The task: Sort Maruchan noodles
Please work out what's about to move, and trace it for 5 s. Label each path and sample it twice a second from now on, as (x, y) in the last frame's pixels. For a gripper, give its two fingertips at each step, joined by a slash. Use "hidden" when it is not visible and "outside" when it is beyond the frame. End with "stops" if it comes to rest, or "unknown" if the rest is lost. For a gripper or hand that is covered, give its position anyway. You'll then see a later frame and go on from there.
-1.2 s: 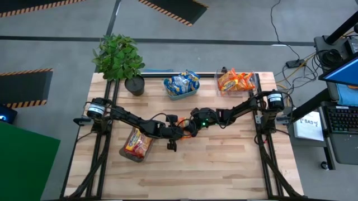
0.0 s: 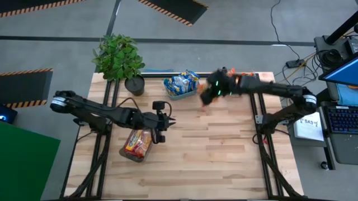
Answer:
orange noodle packet: (205, 94) (214, 89) (224, 84) stops
robot's left gripper: (175, 120)/(175, 122) (173, 122)/(173, 124) (173, 122)/(173, 124) (173, 122)/(173, 124) (172, 122)/(172, 124) (172, 122)/(172, 124) (172, 122)/(172, 124) (165, 123)/(165, 125) (147, 115)/(147, 116) (140, 114)/(140, 115) (139, 112)/(139, 114)
robot's right gripper: (204, 93)/(204, 93) (227, 72)/(227, 72) (223, 78)/(224, 78) (220, 79)/(222, 79) (220, 77)/(225, 75) (223, 76)/(223, 76) (222, 80)/(222, 80) (215, 77)/(215, 77) (219, 110)/(219, 110) (227, 110)/(227, 109) (226, 109)/(226, 108)

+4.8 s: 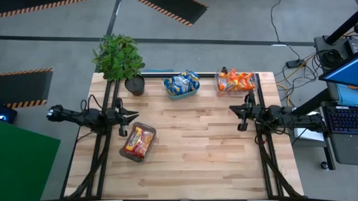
robot's left gripper: (139, 113)/(139, 115) (133, 99)/(134, 100) stops

